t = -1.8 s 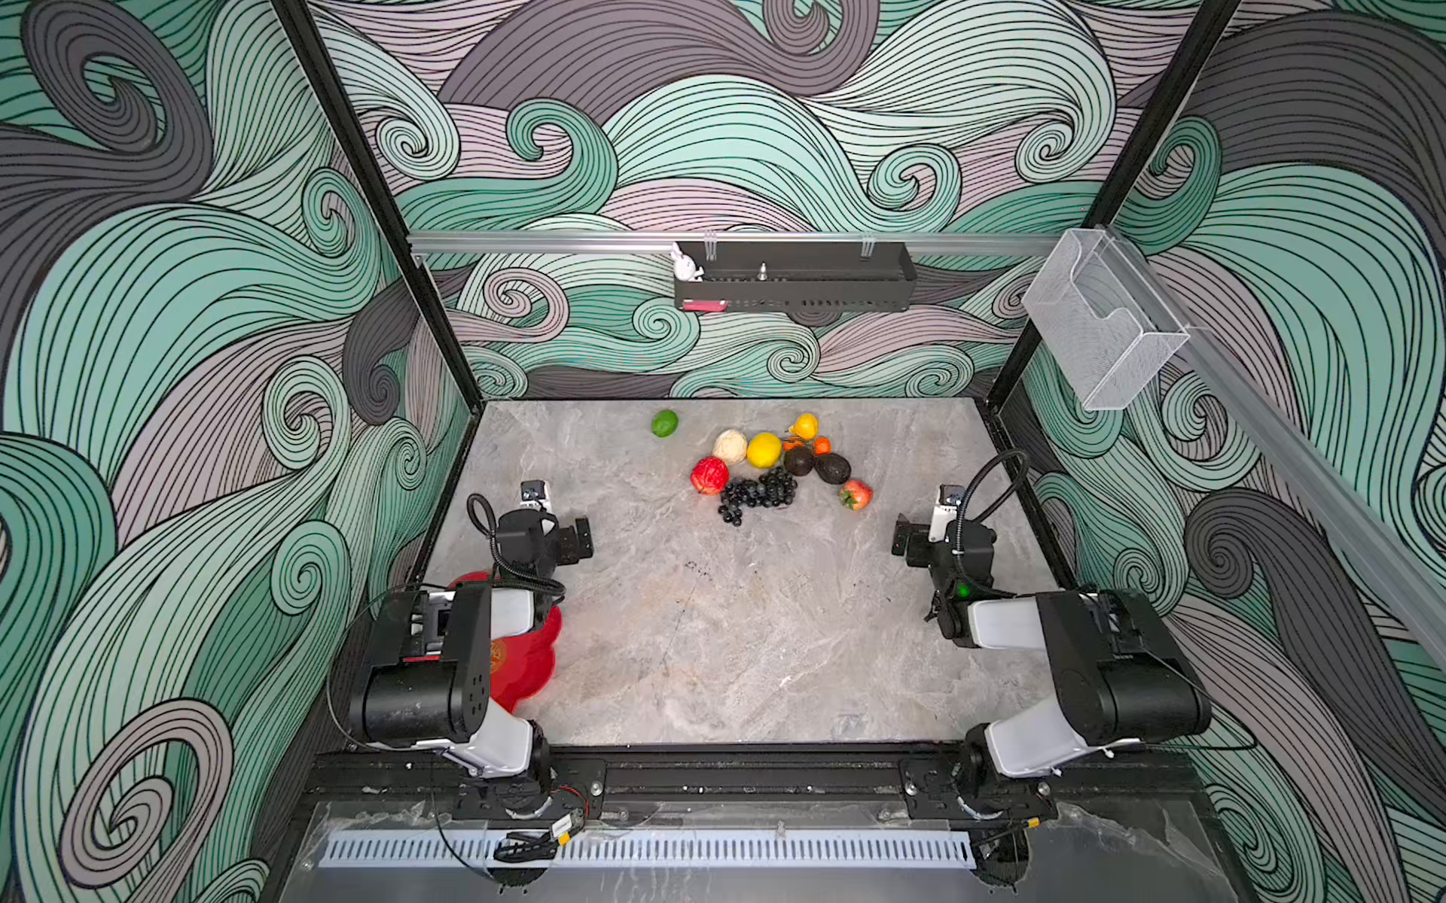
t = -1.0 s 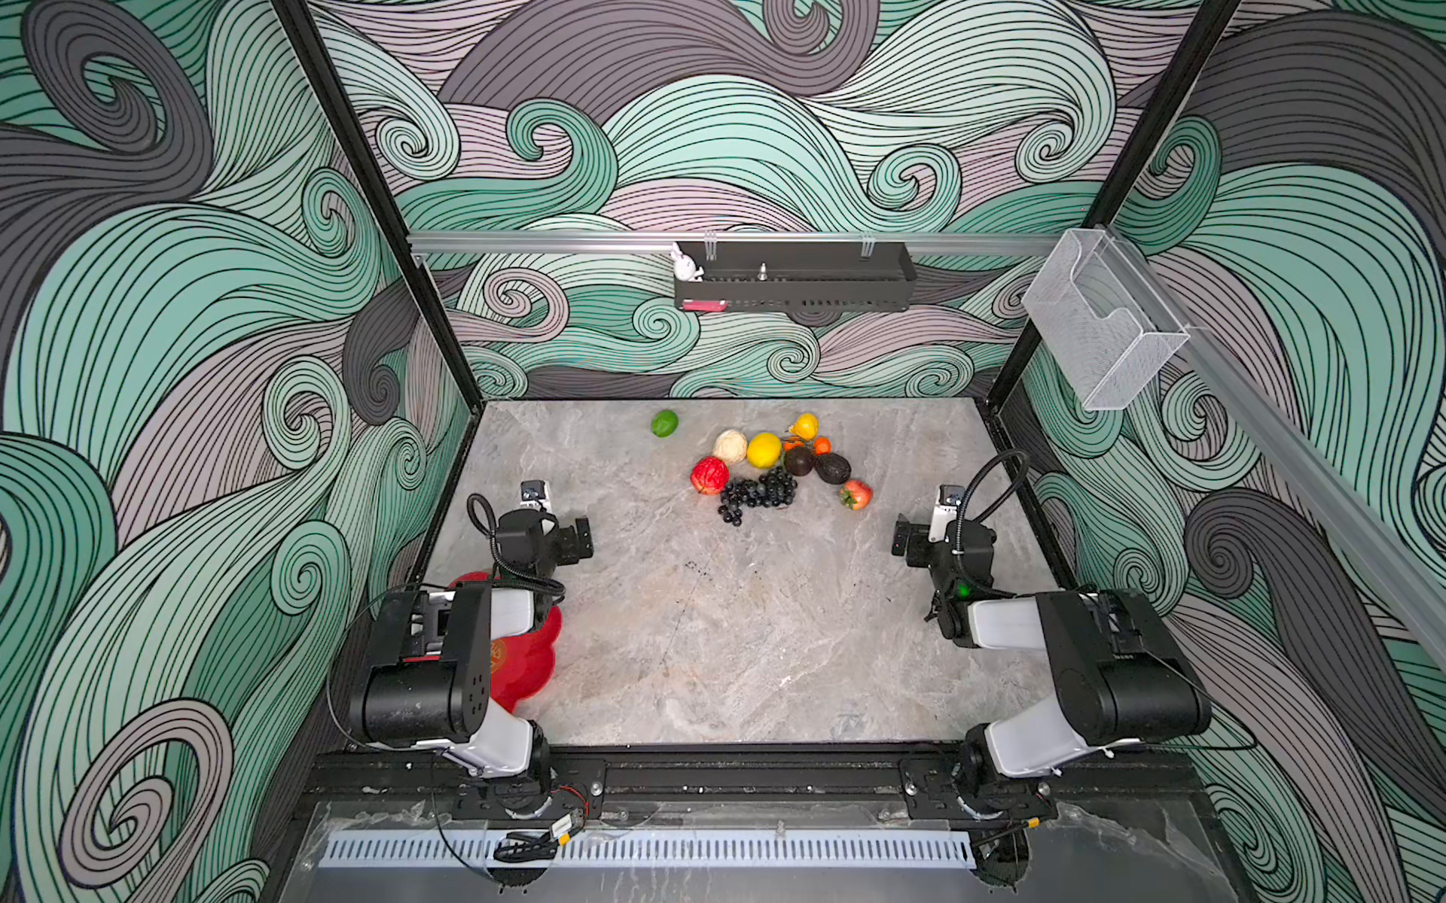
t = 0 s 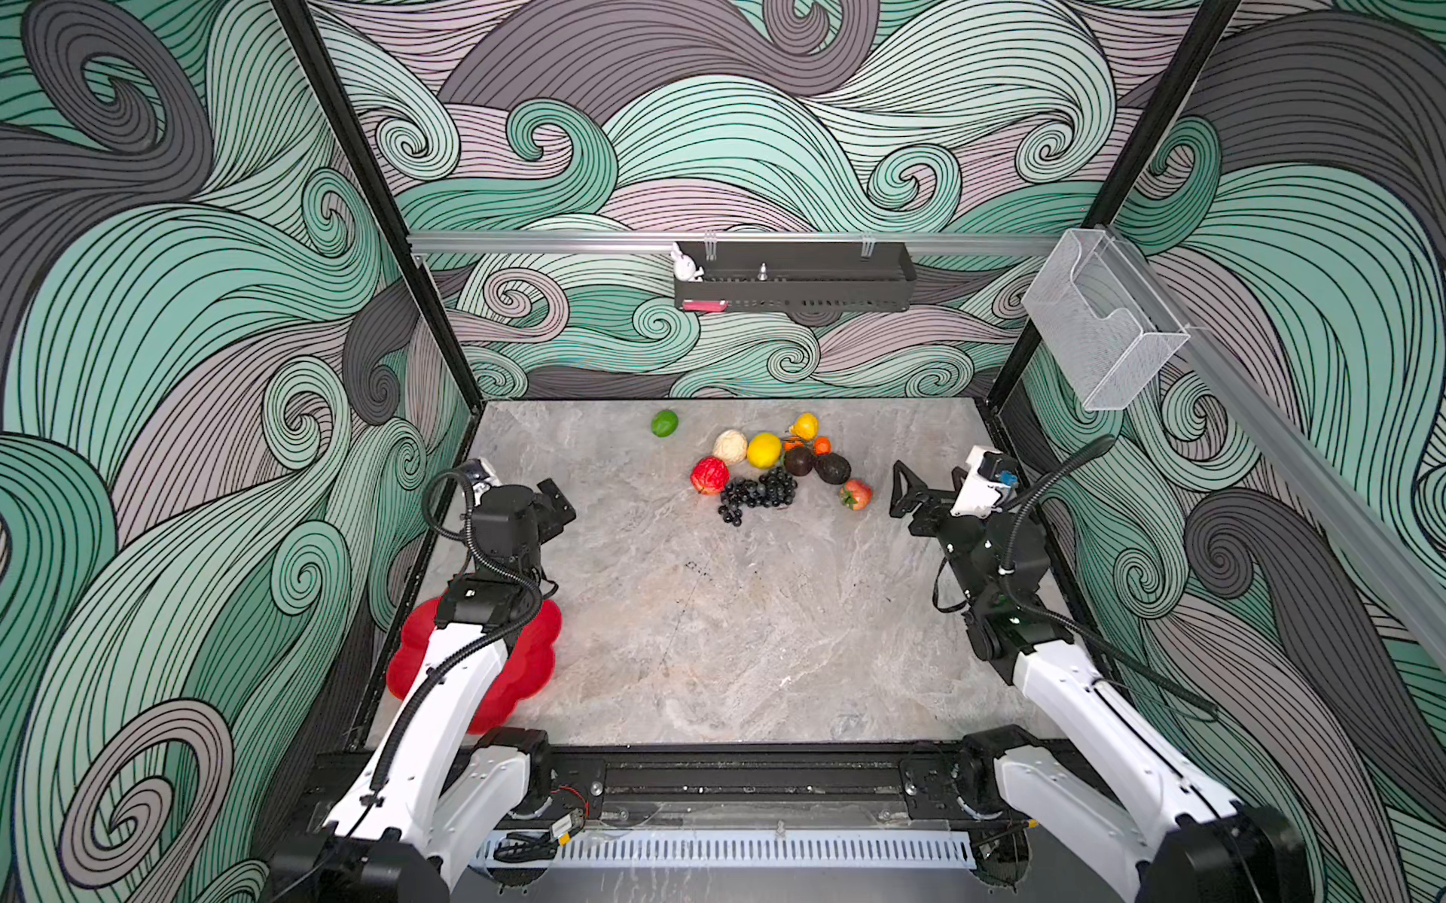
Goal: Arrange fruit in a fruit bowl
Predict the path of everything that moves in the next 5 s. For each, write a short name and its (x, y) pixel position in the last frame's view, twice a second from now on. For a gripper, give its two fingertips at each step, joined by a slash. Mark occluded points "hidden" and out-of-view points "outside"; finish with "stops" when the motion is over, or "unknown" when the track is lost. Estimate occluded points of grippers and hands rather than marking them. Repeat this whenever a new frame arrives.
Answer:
red flower-shaped bowl: (474, 655) (474, 655) (478, 655) (497, 649) (523, 635) (592, 607) (685, 596) (723, 594) (723, 594) (723, 594) (748, 592)
robot's left gripper: (494, 516)/(549, 483) (487, 606)/(538, 560) (505, 622)/(545, 595) (518, 618)/(554, 599) (542, 612)/(580, 595) (616, 606)/(654, 595) (731, 604)/(770, 601) (746, 603)/(793, 603) (607, 572)/(666, 553) (629, 590)/(683, 573) (675, 600)/(727, 585)
robot's right gripper: (897, 464)/(951, 470) (867, 516)/(904, 534) (846, 561)/(887, 576) (842, 563)/(884, 575) (840, 563)/(882, 576) (842, 563)/(885, 577) (864, 562)/(911, 579) (883, 562)/(933, 582) (868, 592)/(913, 612) (864, 603)/(909, 623) (861, 589)/(909, 605)

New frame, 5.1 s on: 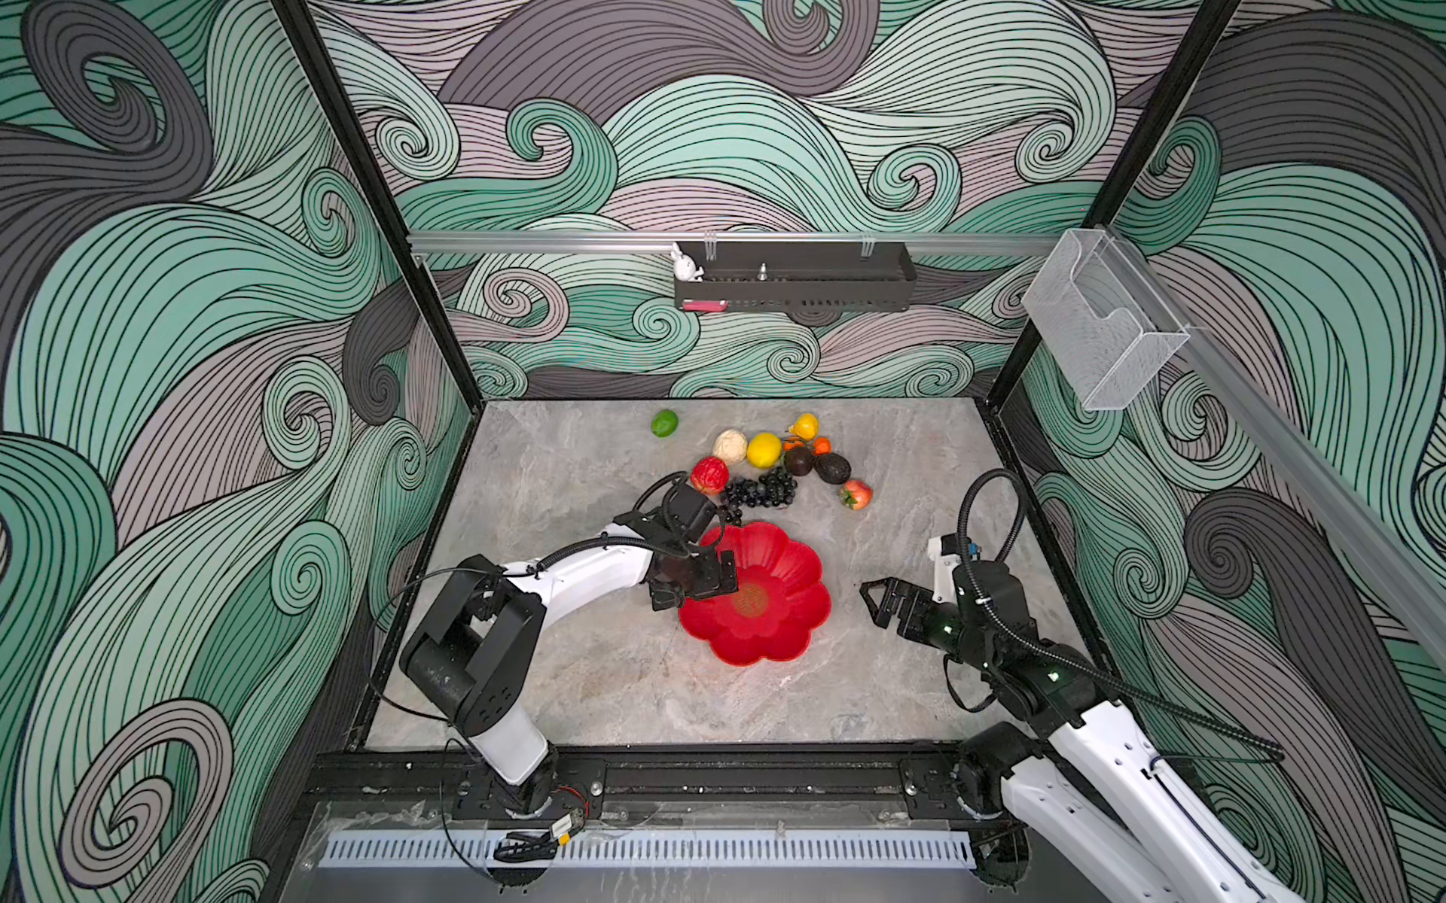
red apple: (709, 474) (709, 474) (709, 474) (709, 474) (704, 479) (705, 470) (766, 542) (780, 553) (800, 558) stops
robot's left gripper: (682, 600)/(735, 586) (648, 491)/(702, 481) (677, 470)/(723, 467) (695, 470)/(731, 469) (696, 475)/(725, 470) (692, 475)/(717, 453) (751, 551)/(771, 521) (765, 564)/(782, 532) (783, 572)/(800, 540) (780, 572)/(804, 534) (650, 525)/(697, 499)
robot's right gripper: (862, 589)/(910, 604) (854, 573)/(903, 587) (848, 567)/(897, 581) (844, 571)/(893, 584) (843, 572)/(892, 586) (830, 562)/(875, 575) (788, 561)/(831, 556) (778, 575)/(820, 561) (774, 567)/(810, 555) (781, 566)/(811, 557) (791, 567)/(822, 555)

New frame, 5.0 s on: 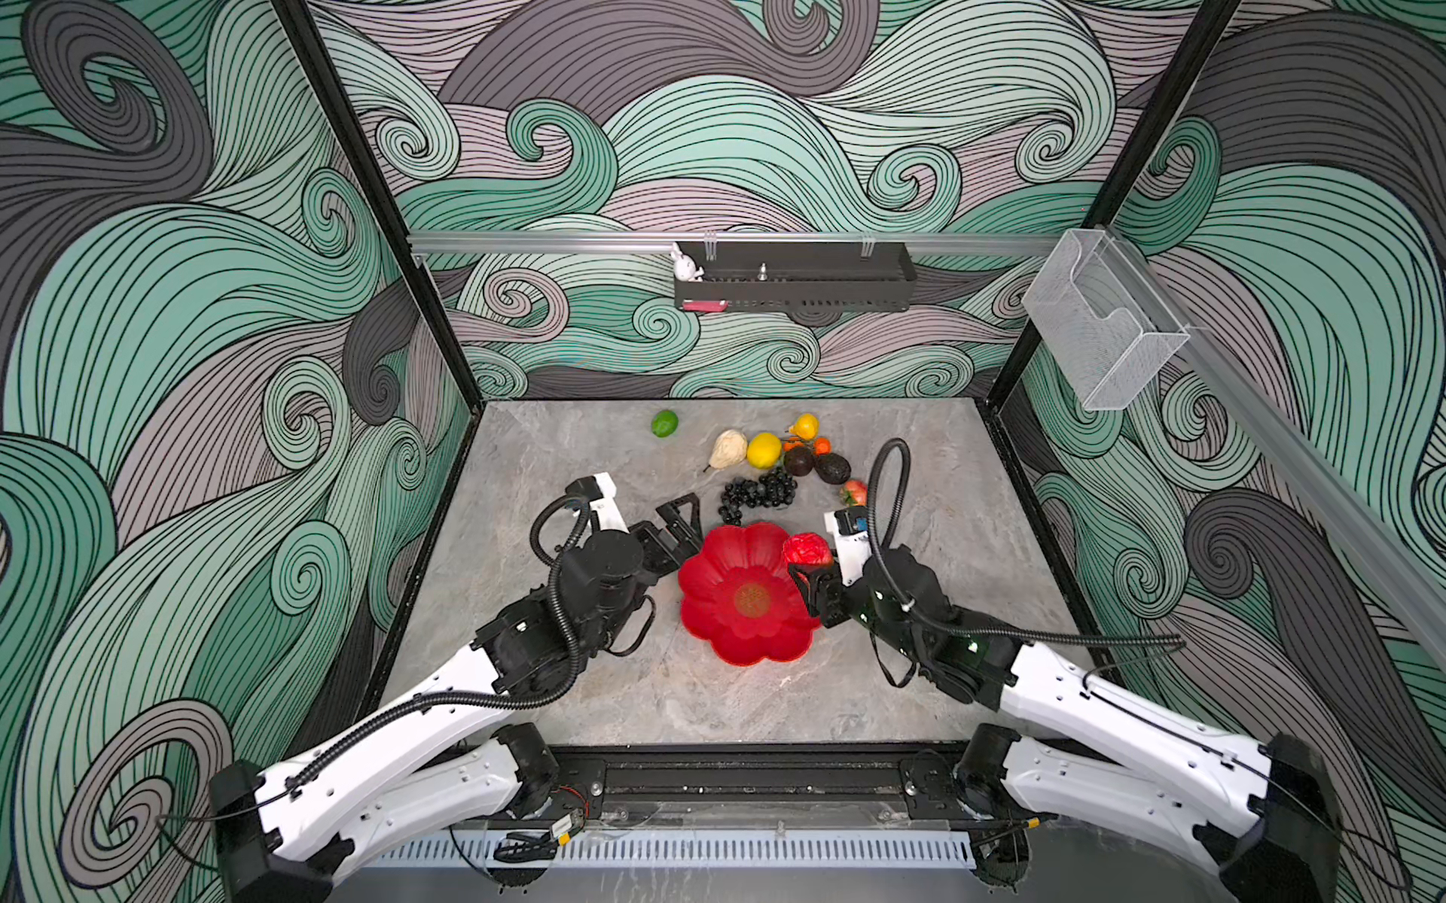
red apple: (807, 553) (792, 571) (777, 589) (764, 600) (761, 600) (758, 597) stops
robot's left gripper: (650, 525)/(697, 499) (580, 567)/(640, 552) (578, 565)/(639, 550) (576, 565)/(636, 549) (575, 566)/(635, 549) (574, 566)/(634, 549) (573, 566)/(633, 549) (581, 538)/(642, 521) (577, 558)/(639, 552) stops
robot's right gripper: (791, 567)/(822, 555) (761, 594)/(789, 577) (759, 606)/(786, 589) (746, 613)/(772, 597) (743, 616)/(775, 595) (743, 615)/(780, 590) (743, 606)/(783, 579) (795, 509)/(847, 498) (815, 481)/(860, 476) (817, 466)/(853, 460) (822, 464)/(855, 459)

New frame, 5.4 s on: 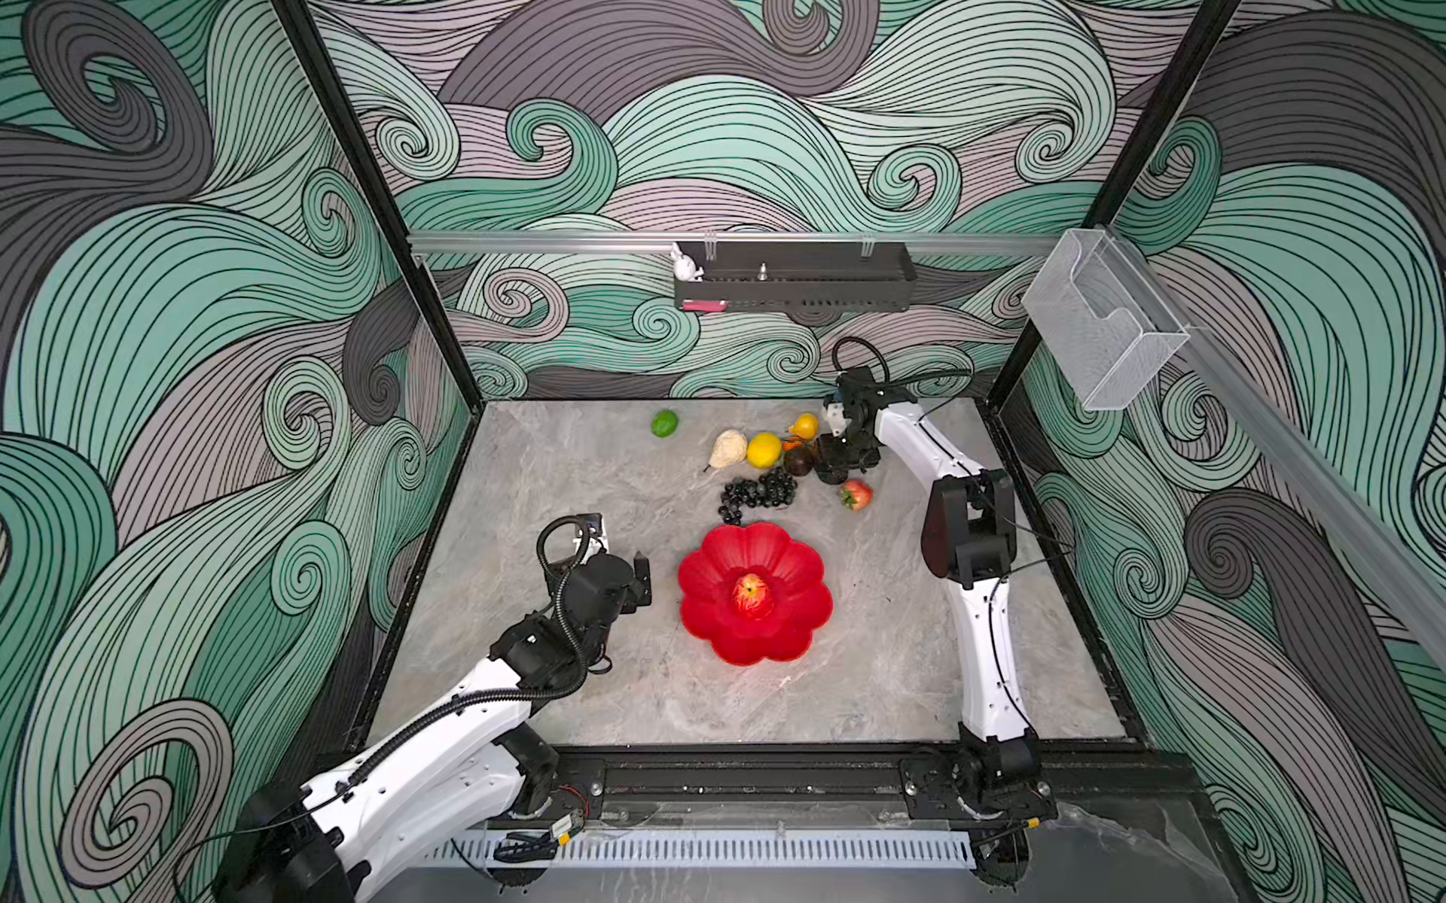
dark avocado: (831, 467) (829, 470) (834, 477) (807, 507) (768, 554) (748, 598) (743, 596) (742, 596) (718, 584) (703, 582) (708, 595)
robot's left gripper: (577, 559)/(638, 556) (577, 560)/(639, 556) (580, 557)/(642, 554) (578, 555)/(640, 551) (632, 568)/(682, 554) (691, 592)/(732, 571) (714, 598)/(747, 581) (720, 595)/(743, 583) (703, 581)/(728, 572) (693, 573)/(722, 573) (698, 589)/(725, 592)
robot's right gripper: (819, 468)/(847, 464) (820, 471)/(843, 468) (831, 472)/(855, 470) (791, 511)/(811, 513) (756, 564)/(772, 560) (735, 600)/(751, 588) (728, 601)/(744, 586) (727, 602)/(744, 586) (736, 597)/(773, 567) (798, 560)/(852, 547) (814, 554)/(868, 550)

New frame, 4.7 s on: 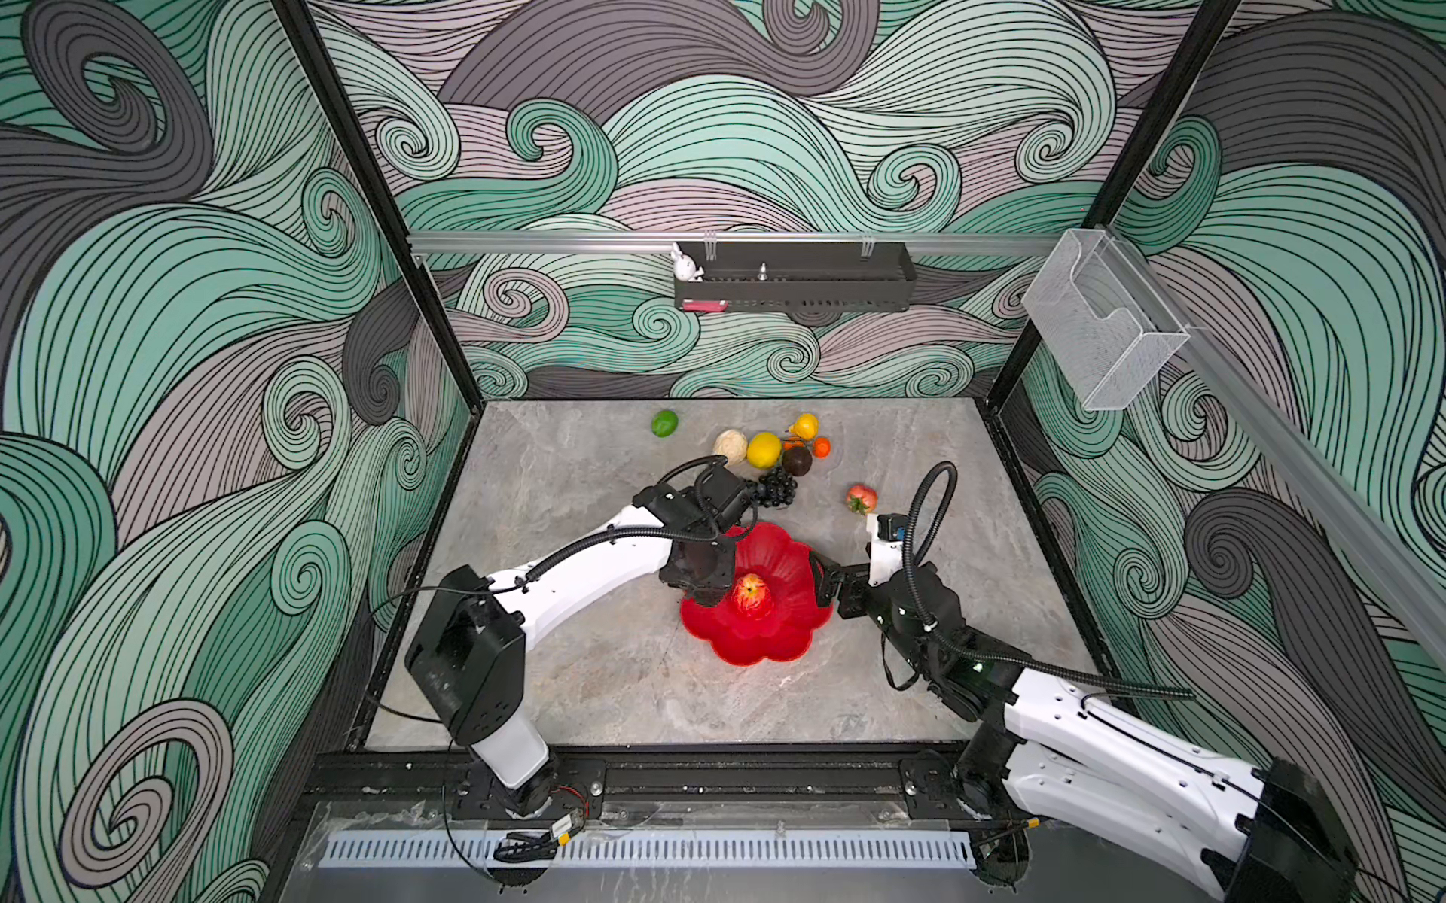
dark avocado: (703, 587) (712, 600) (720, 602) (725, 603) (725, 603) (729, 603) (733, 594) stops
robot's left gripper: (695, 579)/(723, 581) (698, 593)/(726, 596) (708, 600)/(735, 601) (712, 596)/(742, 597) (712, 596)/(743, 597) (710, 594)/(746, 595) (693, 583)/(735, 584) (611, 581)/(661, 584) (586, 575)/(640, 578) stops
robot's right gripper: (810, 554)/(865, 547) (817, 555)/(870, 553) (823, 554)/(877, 554) (824, 553)/(878, 554) (826, 553)/(879, 556) (824, 556)/(878, 558) (816, 533)/(870, 536) (802, 478)/(851, 490) (766, 452)/(808, 461) (729, 444)/(763, 445) (719, 434)/(752, 431)

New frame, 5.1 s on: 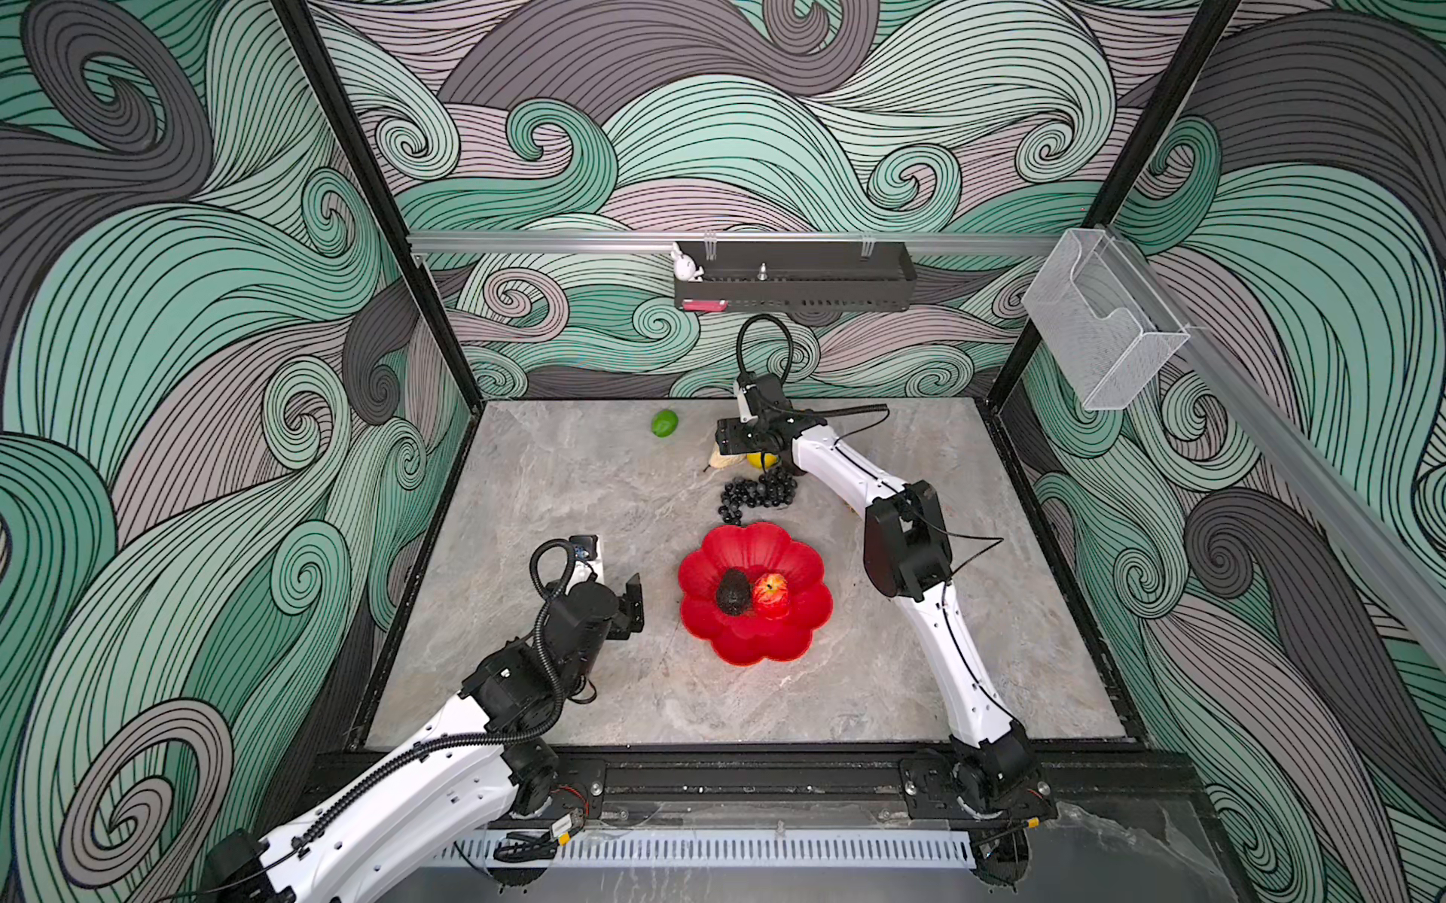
cream pear: (727, 447) (723, 452) (719, 454) (718, 458) (709, 464) (700, 470) (724, 479) (749, 502) (754, 515) stops
robot's left gripper: (583, 577)/(638, 578) (583, 576)/(638, 577) (583, 576)/(638, 577) (583, 576)/(638, 577) (583, 576)/(638, 577) (584, 575)/(639, 576) (636, 542)/(689, 553) (702, 520)/(745, 540) (725, 523)/(757, 539) stops
robot's right gripper: (718, 435)/(751, 432) (710, 444)/(743, 438) (705, 450)/(739, 442) (709, 447)/(735, 442) (697, 454)/(721, 453) (694, 452)/(717, 453) (724, 464)/(747, 468) (754, 491)/(773, 497) (753, 508)/(770, 515) stops

